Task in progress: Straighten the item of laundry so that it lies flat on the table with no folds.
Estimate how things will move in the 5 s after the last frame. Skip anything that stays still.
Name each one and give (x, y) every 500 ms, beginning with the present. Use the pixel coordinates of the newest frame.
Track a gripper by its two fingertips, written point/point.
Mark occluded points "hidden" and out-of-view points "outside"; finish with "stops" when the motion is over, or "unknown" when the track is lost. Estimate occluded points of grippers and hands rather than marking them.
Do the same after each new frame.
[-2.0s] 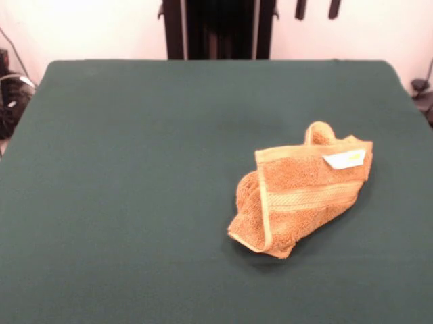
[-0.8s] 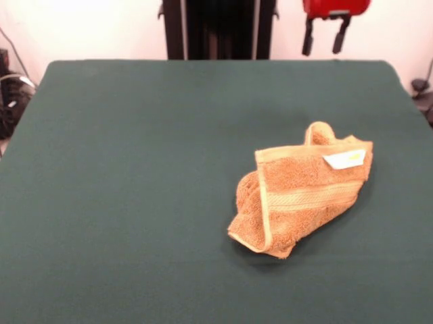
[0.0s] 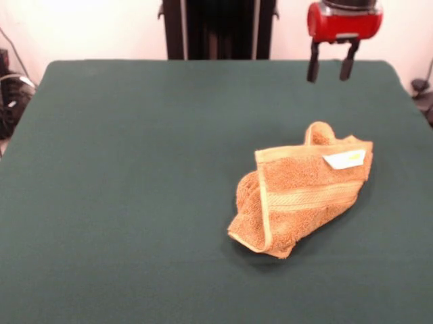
gripper: (343, 79)/(319, 80) (342, 92)/(317, 93) (316, 111)/(289, 111) (305, 118)/(277, 118) (301, 122)/(272, 122) (299, 130)/(271, 127) (281, 136)/(254, 129) (268, 132)/(242, 122) (269, 126)/(241, 116) (285, 124)/(256, 115) (314, 138)/(283, 130)

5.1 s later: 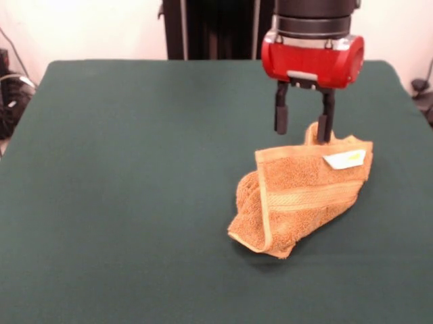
gripper: (317, 143)/(286, 135) (318, 149)/(287, 140) (312, 156)/(283, 146) (286, 166)/(262, 155) (267, 166)/(254, 160) (244, 167)/(244, 167) (243, 166)/(242, 166) (256, 168)/(232, 156) (263, 168)/(238, 157) (267, 190)/(242, 179) (279, 204)/(252, 195)

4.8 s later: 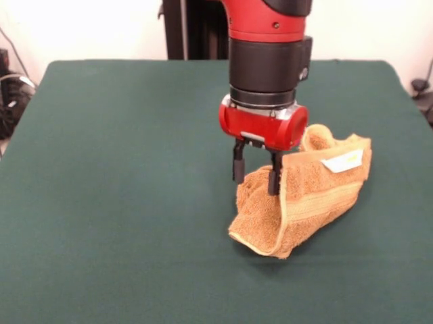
orange towel: (300, 190) (301, 190) (302, 190) (308, 192) (325, 201) (332, 210) stops
gripper: (267, 194)/(242, 184) (285, 203)/(259, 195) (310, 197)/(283, 190) (333, 197)/(304, 192) (348, 209)/(316, 207) (372, 223)/(337, 223) (375, 228)/(342, 228) (377, 202)/(344, 202) (366, 161)/(334, 160) (315, 146)/(284, 142) (278, 147)/(248, 142)

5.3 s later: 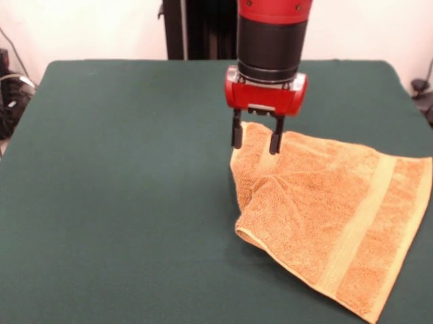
orange towel: (332, 212) (332, 212) (332, 212) (332, 211) (332, 209) (335, 208) (339, 206) (331, 206) (327, 203) (329, 199) (329, 197)
gripper: (271, 153)/(242, 147) (268, 158)/(242, 153) (266, 163)/(241, 158) (253, 164)/(253, 164) (253, 163)/(253, 163) (261, 145)/(261, 145) (279, 132)/(279, 132) (267, 145)/(267, 145) (266, 144)/(266, 144) (280, 131)/(280, 131) (284, 132)/(284, 132)

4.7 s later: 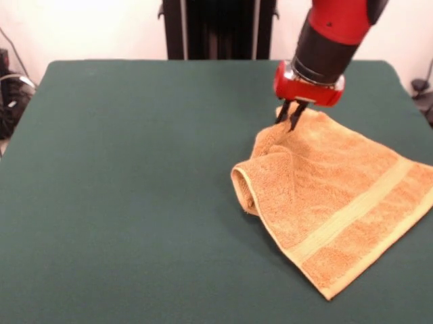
orange towel: (330, 196) (327, 197) (326, 198) (326, 197) (327, 196) (330, 193) (335, 190) (336, 189) (334, 191) (330, 196) (328, 200)
gripper: (284, 129)/(284, 129) (279, 136)/(279, 136) (275, 142)/(275, 142) (273, 132)/(273, 132) (277, 129)/(277, 129) (286, 124)/(286, 124) (298, 117)/(298, 117) (303, 115)/(303, 115) (300, 122)/(300, 122) (297, 135)/(297, 135) (293, 148)/(293, 148)

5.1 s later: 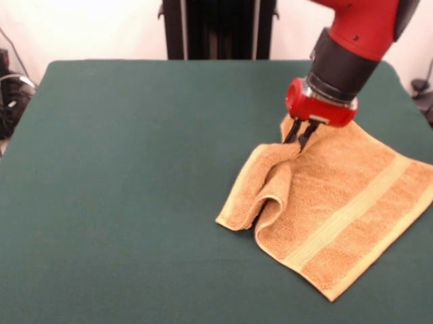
orange towel: (327, 201) (324, 202) (324, 202) (319, 196) stops
gripper: (290, 153)/(290, 153) (298, 164)/(276, 157) (299, 165)/(277, 158) (307, 139)/(283, 131) (321, 96)/(296, 88) (295, 94)/(269, 85) (248, 141)/(220, 131) (238, 171)/(210, 164) (262, 178)/(234, 172) (268, 179)/(241, 174) (261, 175)/(233, 169)

